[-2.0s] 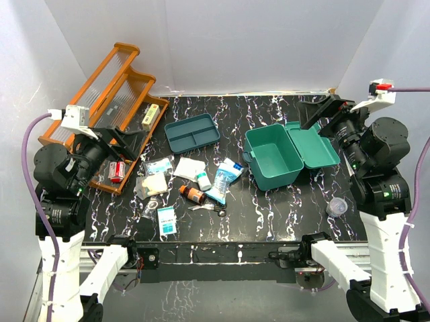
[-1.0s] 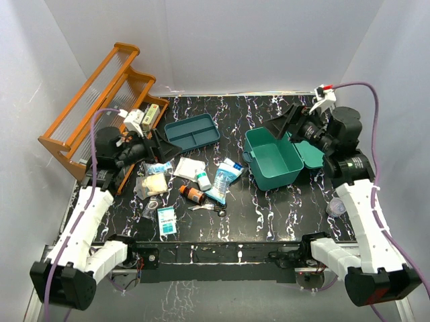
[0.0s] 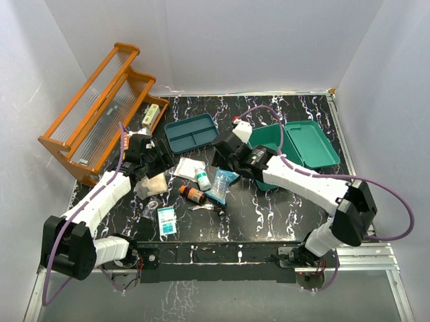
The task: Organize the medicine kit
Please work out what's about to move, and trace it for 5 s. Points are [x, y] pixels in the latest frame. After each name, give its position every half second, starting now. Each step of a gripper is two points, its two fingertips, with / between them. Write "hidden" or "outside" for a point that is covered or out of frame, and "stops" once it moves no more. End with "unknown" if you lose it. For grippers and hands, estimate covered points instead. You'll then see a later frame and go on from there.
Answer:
white bottle with green label: [202, 178] [202, 178] [202, 178] [202, 178] hidden hidden [268, 153] hidden hidden hidden hidden
robot's left gripper: [164, 169]/[177, 162] [163, 167]/[177, 160] [159, 169]/[173, 161] [158, 169]/[172, 161] [160, 165]/[175, 158] [166, 161]/[181, 154] [171, 150]/[186, 143] [172, 150]/[187, 143] [172, 147]/[188, 141] [175, 146]/[190, 140] [180, 149]/[195, 144]
robot's right gripper: [216, 159]/[226, 162] [210, 171]/[221, 172] [197, 181]/[208, 179] [197, 179]/[207, 176] [215, 139]/[225, 141] [268, 139]/[275, 147] [265, 147]/[270, 155] [259, 149]/[264, 158] [254, 143]/[260, 156] [255, 135]/[263, 147] [248, 128]/[261, 138]

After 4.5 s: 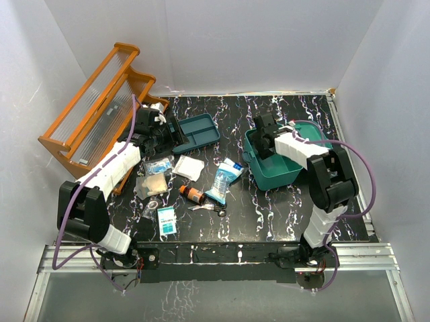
brown bottle with orange cap: [193, 195] [193, 195] [193, 195] [193, 195] [193, 194] [195, 192] [211, 141] [221, 127] [218, 128] [217, 129] [223, 134]
robot's left gripper: [173, 147]/[189, 141] [178, 146]/[193, 140] [171, 151]/[187, 145] [141, 126]/[160, 116] [134, 115]/[154, 105] [136, 114]/[157, 104] [158, 116]/[177, 111] [198, 135]/[210, 135] [213, 137]/[221, 137] [214, 139]/[220, 140] [215, 139]/[219, 142]
robot's right gripper: [254, 141]/[261, 152] [254, 126]/[265, 138] [221, 136]/[235, 138] [194, 191]/[209, 181] [187, 196]/[198, 186] [189, 193]/[197, 187] [199, 145]/[209, 144] [218, 123]/[227, 128] [216, 123]/[224, 129] stops

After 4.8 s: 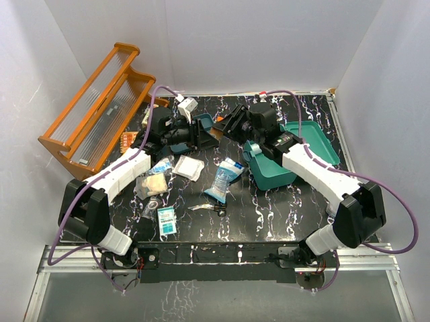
brown bottle with orange cap: [216, 131] [233, 138] [250, 146] [266, 153] [266, 155] [266, 156] [266, 156] [266, 156] [265, 156] stops
robot's left gripper: [214, 139]/[219, 142] [214, 140]/[220, 144] [203, 136]/[217, 141] [199, 135]/[214, 138] [199, 139]/[214, 141] [199, 139]/[214, 142] [199, 139]/[214, 142] [198, 142]/[213, 145] [198, 143]/[213, 146] [198, 143]/[213, 146] [195, 144]/[211, 146]
robot's right gripper: [215, 125]/[223, 131] [214, 127]/[221, 132] [260, 126]/[267, 135] [271, 142]/[277, 152] [265, 154]/[270, 164] [261, 149]/[266, 161] [262, 142]/[266, 155] [270, 153]/[273, 157] [264, 164]/[267, 168] [256, 154]/[263, 162] [259, 135]/[267, 143]

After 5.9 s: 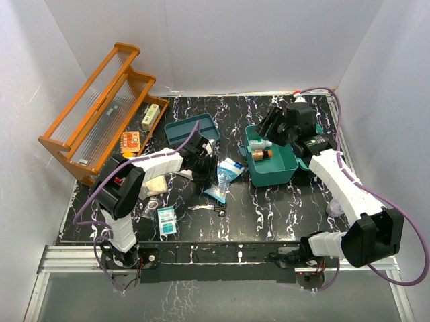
blue and clear swab packet: [222, 182] [222, 180] [220, 166] [220, 156] [223, 159] [227, 161] [228, 161] [230, 161] [247, 153] [269, 148] [277, 157]
robot's left gripper: [210, 183]/[217, 184] [213, 182]/[213, 182] [210, 161]/[211, 162] [214, 154]/[215, 155] [218, 153]/[218, 154] [222, 160]/[222, 161] [223, 159]/[224, 160] [223, 157]/[224, 159] [206, 135]/[219, 152] [196, 130]/[213, 139] [200, 137]/[217, 145]
robot's right gripper: [255, 129]/[267, 134] [257, 129]/[270, 134] [237, 136]/[254, 133] [228, 151]/[241, 146] [233, 150]/[248, 143] [233, 159]/[242, 149] [235, 164]/[237, 161] [233, 160]/[235, 156] [241, 155]/[242, 154] [277, 141]/[279, 141] [277, 153]/[280, 154]

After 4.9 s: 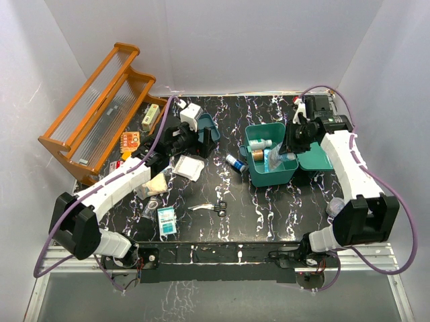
blue and clear swab packet: [278, 157] [271, 159] [269, 160] [273, 162] [276, 163] [276, 163] [276, 163] [275, 165] [275, 166] [276, 166] [279, 167]
robot's left gripper: [200, 136]/[217, 145] [199, 139]/[216, 146] [193, 137]/[210, 143] [194, 136]/[212, 141] [194, 134]/[212, 140] [193, 136]/[210, 142] [190, 135]/[208, 142] [188, 136]/[205, 145] [188, 131]/[204, 141] stops
robot's right gripper: [279, 152]/[282, 152] [269, 157]/[272, 157] [263, 161]/[267, 161] [265, 158]/[281, 159] [275, 150]/[290, 151] [272, 154]/[287, 157] [273, 154]/[287, 159] [271, 162]/[281, 166] [274, 155]/[285, 159] [277, 160]/[286, 163] [273, 164]/[282, 166]

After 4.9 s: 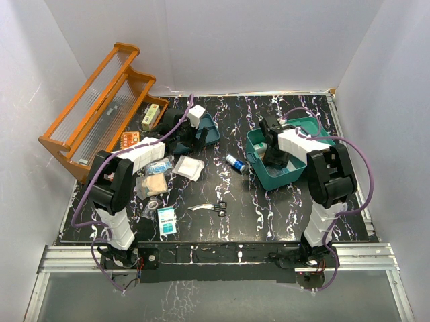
white gauze packet: [188, 168] [188, 168] [188, 168] [188, 168] [186, 167] [186, 167] [196, 153] [206, 150] [215, 139] [218, 132] [236, 124]
robot's left gripper: [189, 132]/[205, 143] [190, 132]/[206, 142] [185, 137]/[202, 143] [177, 163]/[184, 163] [175, 166]/[181, 167] [178, 167]/[179, 167] [186, 155]/[187, 155] [197, 151]/[197, 151] [205, 141]/[206, 141] [207, 133]/[208, 133] [204, 133]/[208, 133]
robot's right gripper: [273, 164]/[282, 167] [276, 151]/[287, 154] [268, 135]/[281, 139] [260, 135]/[271, 138] [254, 137]/[264, 140] [242, 137]/[256, 142] [209, 152]/[223, 152] [210, 151]/[224, 151] [209, 139]/[218, 137] [217, 137]/[222, 136] [223, 129]/[224, 129]

